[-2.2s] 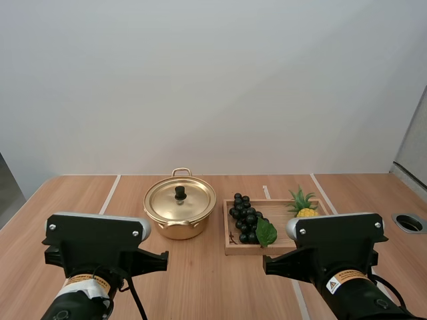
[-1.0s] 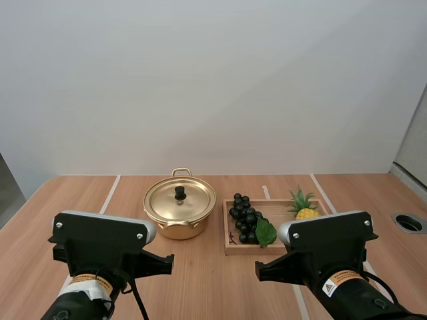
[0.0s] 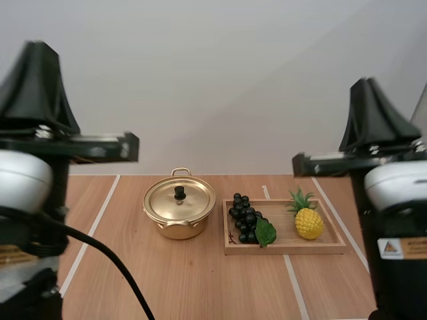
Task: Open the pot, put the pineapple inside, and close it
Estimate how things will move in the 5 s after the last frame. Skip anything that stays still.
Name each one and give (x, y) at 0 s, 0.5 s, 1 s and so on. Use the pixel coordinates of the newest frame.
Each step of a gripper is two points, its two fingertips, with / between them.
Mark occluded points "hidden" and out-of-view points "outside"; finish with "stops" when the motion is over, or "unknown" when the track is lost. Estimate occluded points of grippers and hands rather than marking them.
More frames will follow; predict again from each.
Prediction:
robot's left gripper: (32, 40)/(32, 40) outside outside (153, 92)/(153, 92) (172, 120)/(172, 120) (174, 166)/(191, 168) (171, 186)/(192, 189) (173, 189)/(193, 193) (175, 190)/(194, 196) (177, 193)/(188, 198) (178, 191)/(187, 194)
robot's right gripper: (370, 76)/(370, 76) outside (337, 65)/(337, 65) (320, 114)/(320, 114) (318, 137)/(318, 137) (315, 161)/(315, 161) (315, 160)/(315, 160) (312, 160)/(312, 160) stops

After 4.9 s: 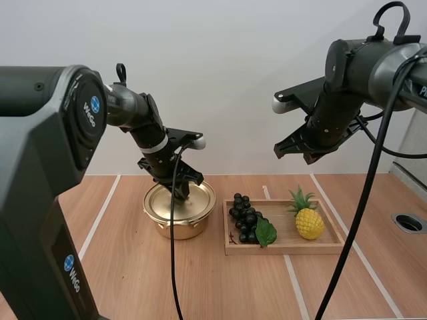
gold pot lid with black knob: (180, 199) (175, 152) (167, 104) (166, 109) (166, 113) (166, 113) (165, 100) (159, 45) hidden hidden hidden
yellow toy pineapple: (307, 216) (307, 216) (307, 216) (307, 216) (307, 216) (307, 216) (307, 214) (301, 202) (271, 161) (241, 121) (220, 123)
robot's left gripper: (178, 194)/(187, 197) (176, 150)/(185, 154) (163, 88)/(174, 95) (162, 96)/(174, 103) (163, 100)/(174, 107) (163, 101)/(174, 108) (163, 97)/(174, 104) outside outside outside outside
robot's right gripper: (309, 158)/(309, 158) (321, 175)/(321, 175) (311, 189)/(339, 183) (303, 206)/(336, 200) (295, 225)/(326, 222) (294, 228)/(324, 224) (296, 225)/(322, 222) (296, 221)/(322, 217) (297, 167)/(323, 161) (242, 104)/(268, 95) (190, 158)/(210, 144)

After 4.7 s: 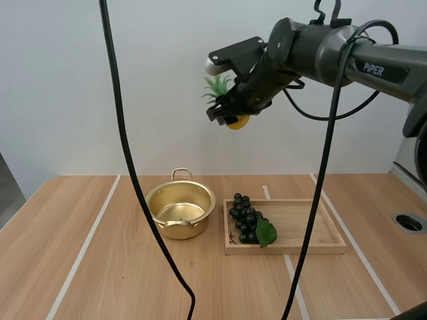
yellow toy pineapple: (229, 105) (214, 136) (199, 167) (183, 198) (185, 205) stops
robot's left gripper: outside outside outside outside outside outside outside outside outside outside (144, 27)/(160, 33)
robot's right gripper: (217, 121)/(240, 111) (182, 181)/(200, 167) (178, 206)/(195, 191) (178, 212)/(195, 198) (180, 224)/(197, 210) (179, 226)/(196, 212) (179, 224)/(197, 208) (177, 198)/(195, 181) (177, 136)/(200, 120) (273, 70)/(281, 67) (304, 78)/(304, 78)

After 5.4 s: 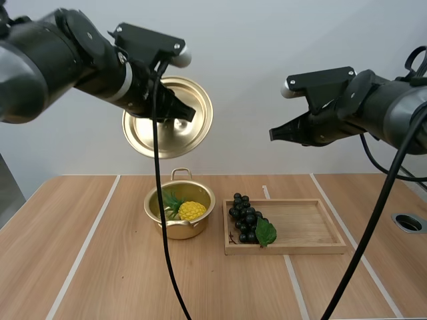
gold pot lid with black knob: (167, 117) (172, 165) (174, 185) (177, 191) (179, 198) stops
robot's left gripper: (163, 109)/(176, 114) (170, 157)/(181, 160) (173, 177)/(182, 181) (177, 185)/(186, 188) (178, 190)/(187, 193) (174, 191)/(193, 197) (171, 169)/(194, 177) (171, 96)/(171, 96) (125, 81)/(125, 81) (113, 102)/(113, 102) (124, 130)/(124, 130)
robot's right gripper: (302, 134)/(302, 134) (296, 161)/(296, 161) (295, 163)/(295, 163) (295, 164)/(295, 164) (295, 164)/(295, 164) (295, 164)/(295, 164) (295, 164)/(295, 164) (302, 131)/(302, 131) (324, 83)/(324, 83) (294, 109)/(294, 109) (309, 99)/(309, 99)

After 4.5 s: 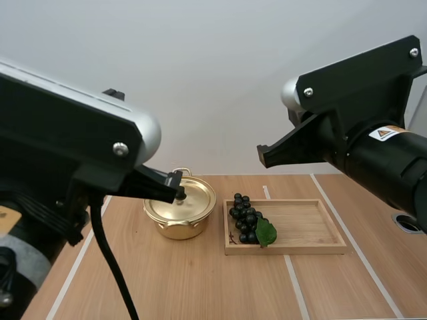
robot's left gripper: (113, 102)/(113, 102) (124, 130)/(124, 130) (132, 176)/(132, 176) (144, 228)/(144, 228) (133, 229)/(149, 230) (140, 226)/(163, 231) (144, 228)/(166, 237) (152, 231)/(153, 231) (136, 237)/(137, 237) (130, 232)/(130, 232) (130, 232)/(130, 232)
robot's right gripper: (294, 109)/(294, 109) (309, 99)/(309, 99) (309, 177)/(309, 177) (304, 227)/(304, 227) (307, 238)/(307, 238) stops

